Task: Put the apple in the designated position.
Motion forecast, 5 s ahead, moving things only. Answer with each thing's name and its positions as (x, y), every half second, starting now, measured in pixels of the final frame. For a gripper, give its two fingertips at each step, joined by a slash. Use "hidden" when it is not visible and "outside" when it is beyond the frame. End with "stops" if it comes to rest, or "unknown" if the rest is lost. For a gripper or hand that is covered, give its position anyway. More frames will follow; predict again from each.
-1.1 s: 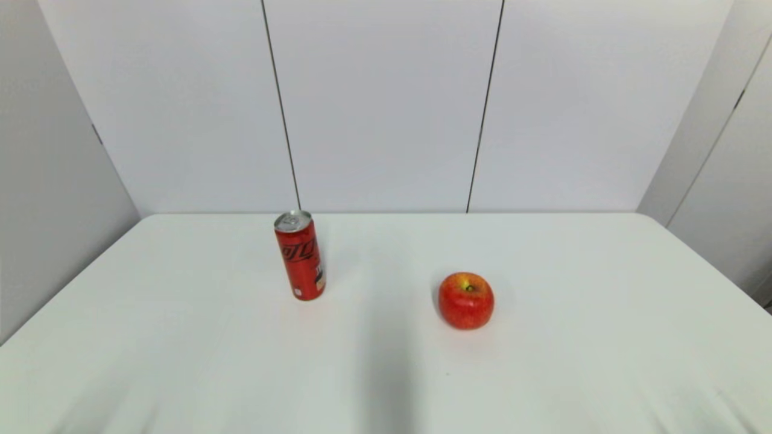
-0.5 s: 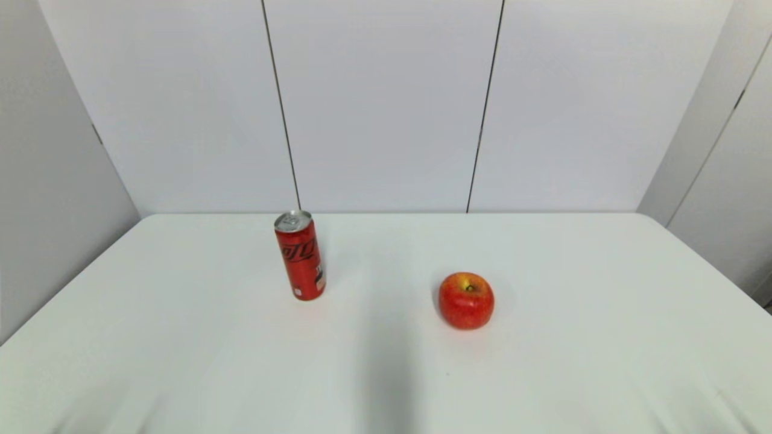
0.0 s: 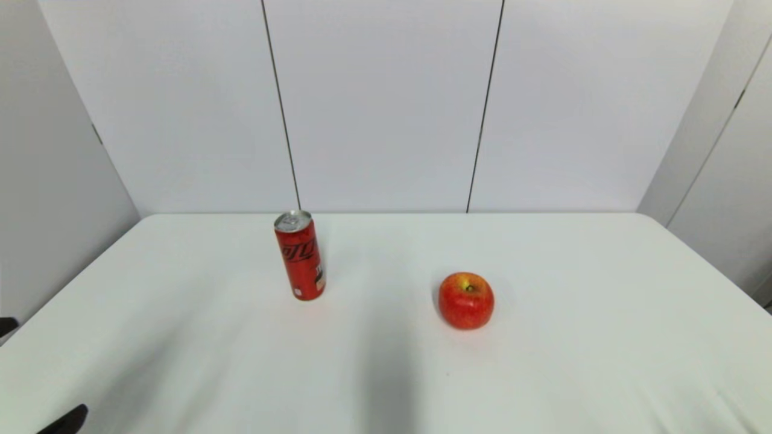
red apple: (466, 300) (466, 300) (466, 300) (466, 300) (466, 300) (466, 300) (469, 302) (470, 305) (468, 300) (473, 275) (375, 142)
robot's left gripper: outside/(49, 419) (190, 306)/outside (350, 318)/(347, 420) (397, 298)/(419, 362) (411, 275)/(441, 326) (441, 280)/(476, 332) (456, 279)/(492, 333) (458, 289)/(493, 343) (462, 286)/(490, 326) (465, 269)/(495, 306) (376, 137)/(409, 166)

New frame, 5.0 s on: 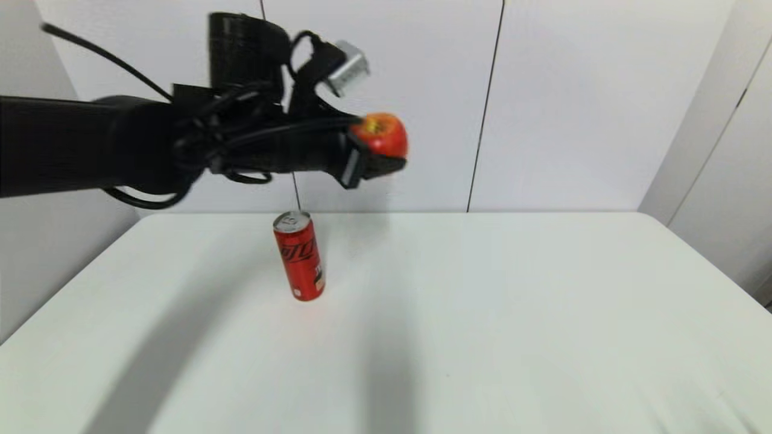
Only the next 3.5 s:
red apple: (375, 142) (216, 175) (213, 244) (225, 270) (230, 275) stops
robot's left gripper: (376, 137)/(409, 166) (203, 159)/(239, 179) (200, 247)/(234, 261) (222, 264)/(251, 277) (222, 267)/(255, 282) (213, 264)/(251, 281) (138, 300)/(190, 329) (12, 425)/outside

